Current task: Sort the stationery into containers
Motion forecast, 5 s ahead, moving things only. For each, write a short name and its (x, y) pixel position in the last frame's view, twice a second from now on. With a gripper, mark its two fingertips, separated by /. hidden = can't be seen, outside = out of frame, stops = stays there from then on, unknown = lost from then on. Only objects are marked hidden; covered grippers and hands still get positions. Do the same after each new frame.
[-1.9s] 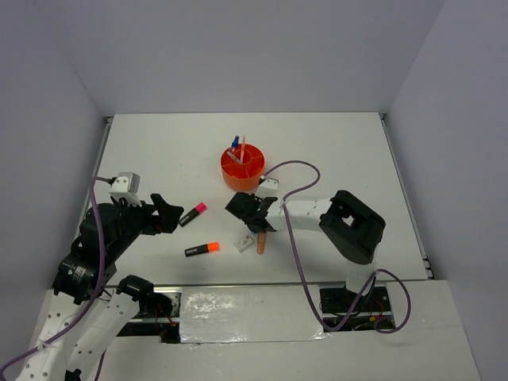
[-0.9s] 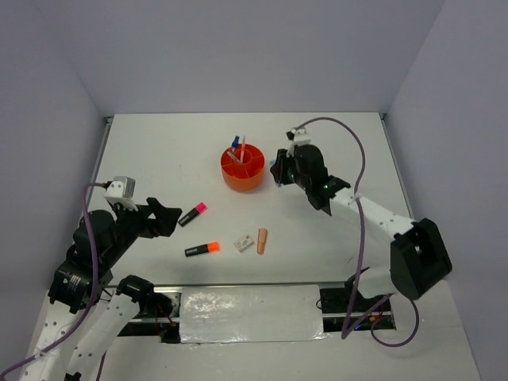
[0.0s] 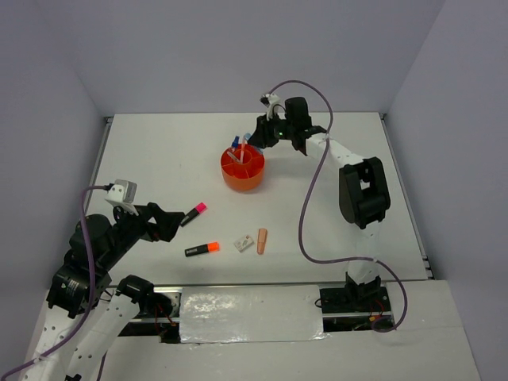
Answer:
translucent orange cutter: (262, 241) (262, 241) (262, 241) (262, 241) (262, 241) (262, 241) (262, 241) (262, 241) hidden hidden (276, 195)
robot's right gripper: (248, 142)/(252, 139) (246, 143)/(249, 140) (244, 140)/(247, 138) (242, 144)/(249, 139) (254, 151)/(264, 146) (262, 186)/(288, 189) (259, 224)/(283, 226) (256, 230)/(275, 230) (255, 237)/(271, 238) (260, 234)/(262, 235) (272, 191)/(278, 190)

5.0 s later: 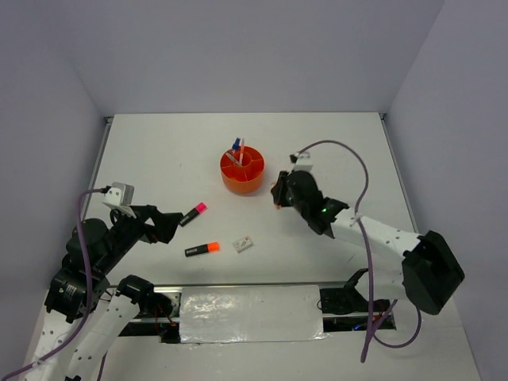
translucent orange cutter: (276, 195) (262, 134) (253, 143) hidden hidden hidden hidden hidden hidden hidden hidden
robot's right gripper: (273, 190)/(278, 190) (256, 130)/(261, 128) (247, 140)/(251, 138) (243, 145)/(250, 141) (250, 145)/(261, 141) (241, 191)/(264, 181) (234, 243)/(256, 229) (235, 248)/(253, 238) (236, 243)/(249, 235) (250, 194)/(262, 185) (247, 175)/(257, 166)

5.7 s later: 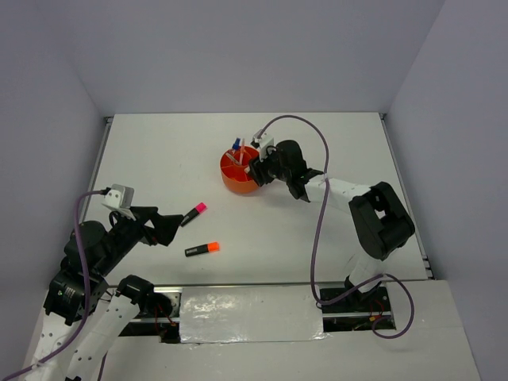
orange-capped black highlighter: (202, 249) (202, 249) (202, 249) hidden hidden (202, 249) (202, 251) (204, 251) (219, 248) (236, 245) (238, 243)
robot's left gripper: (157, 208)/(182, 215) (158, 208)/(183, 215) (157, 206)/(183, 211) (156, 207)/(182, 211) (143, 205)/(170, 206) (125, 214)/(151, 210) (122, 214)/(149, 209) (122, 215)/(148, 210) (121, 215)/(147, 212) (121, 215)/(147, 212) (135, 210)/(162, 210)
robot's right gripper: (249, 173)/(258, 164) (246, 175)/(263, 160) (231, 198)/(254, 187) (222, 231)/(247, 222) (194, 232)/(220, 242) (198, 233)/(219, 246) (204, 236)/(219, 245) (206, 241)/(212, 244) (222, 236)/(229, 238) (235, 235)/(242, 234) (240, 211)/(240, 211)

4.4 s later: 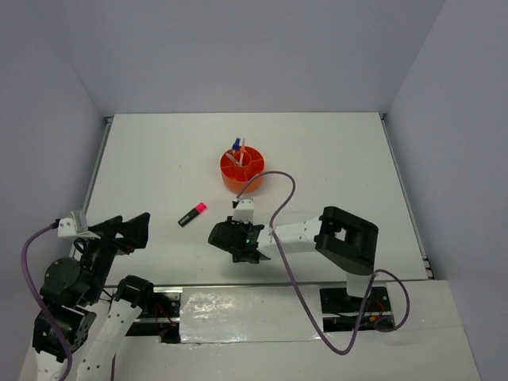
orange-capped black highlighter: (236, 246) (238, 243) (238, 243) (238, 242) (231, 230) (223, 197) (226, 172) (227, 172) (228, 173) hidden hidden
robot's left gripper: (121, 215)/(147, 212) (131, 211)/(158, 210) (138, 210)/(164, 210) (139, 209)/(165, 210) (139, 210)/(165, 211) (139, 210)/(165, 211) (141, 209)/(167, 212) stops
robot's right gripper: (234, 235)/(240, 235) (237, 219)/(237, 219) (227, 214)/(243, 211) (229, 241)/(246, 235) (232, 239)/(238, 237) (213, 186)/(218, 180) (217, 168)/(220, 161) (219, 173)/(221, 167) (221, 174)/(223, 167) (220, 183)/(227, 166) (197, 189)/(212, 165)

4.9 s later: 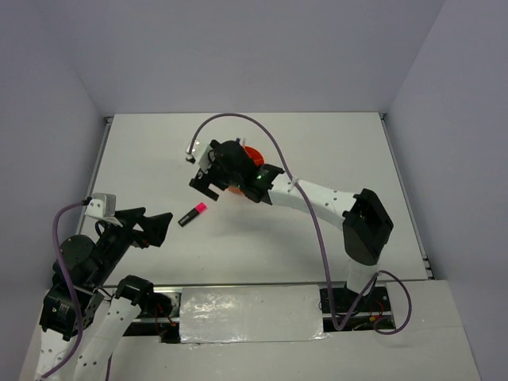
pink-capped black highlighter: (192, 214) (192, 214) (192, 214) (192, 214) (192, 214) (198, 216) (203, 221) (223, 226) (230, 229) (234, 213) (236, 193)
robot's left gripper: (145, 208)/(170, 212) (143, 206)/(170, 209) (170, 209)/(195, 205) (178, 214)/(202, 210) (181, 213)/(201, 210) (191, 221)/(205, 220) (199, 223)/(205, 223) (221, 230)/(226, 232) (229, 234)/(233, 237) (223, 231)/(239, 242) (184, 220)/(208, 229)
robot's right gripper: (202, 187)/(215, 162) (210, 203)/(236, 198) (231, 209)/(257, 205) (241, 230)/(264, 221) (236, 237)/(258, 225) (232, 238)/(253, 225) (240, 234)/(261, 222) (245, 212)/(267, 209) (229, 219)/(244, 218) (228, 218)/(231, 217) (223, 167)/(226, 164)

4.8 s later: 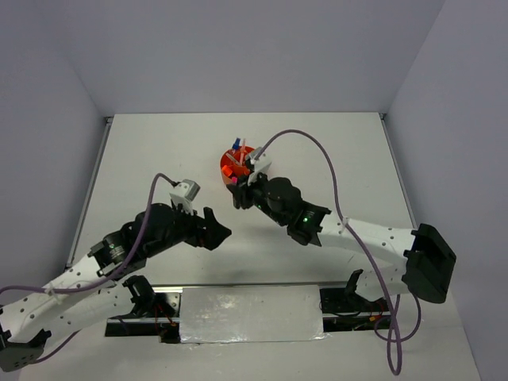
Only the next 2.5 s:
pink-capped black highlighter: (236, 193) hidden hidden (232, 170) stops
robot's left gripper: (208, 222)/(230, 230) (177, 225)/(198, 240) (183, 229)/(200, 247) (184, 230)/(201, 249) (145, 206)/(175, 202) (125, 203)/(156, 194)
robot's right gripper: (228, 183)/(232, 181) (214, 160)/(217, 156) (217, 166)/(219, 162) (214, 176)/(227, 153) (260, 164)/(286, 149) (338, 202)/(366, 201)

